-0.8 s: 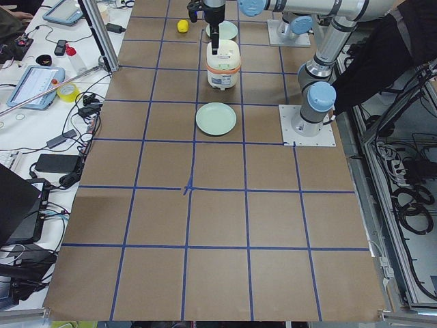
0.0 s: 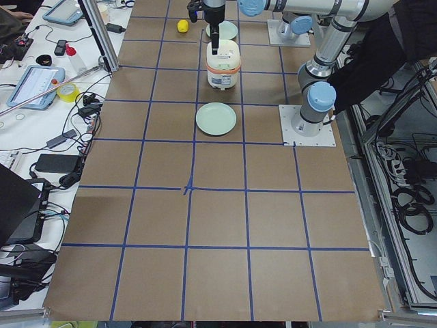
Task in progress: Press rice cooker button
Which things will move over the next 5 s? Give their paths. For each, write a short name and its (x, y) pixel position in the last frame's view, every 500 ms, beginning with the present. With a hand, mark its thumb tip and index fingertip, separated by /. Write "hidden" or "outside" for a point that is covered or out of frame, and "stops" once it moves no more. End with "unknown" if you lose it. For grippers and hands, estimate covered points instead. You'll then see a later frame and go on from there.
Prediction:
human hand: outside outside (372, 42)/(376, 46) (378, 87)/(384, 93) (401, 166)/(409, 173) outside outside outside outside outside outside

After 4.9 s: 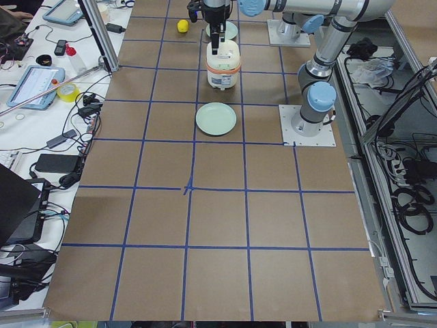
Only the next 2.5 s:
white rice cooker lid: (223, 53) (223, 53) (223, 53) (224, 50) (224, 46) (225, 42)

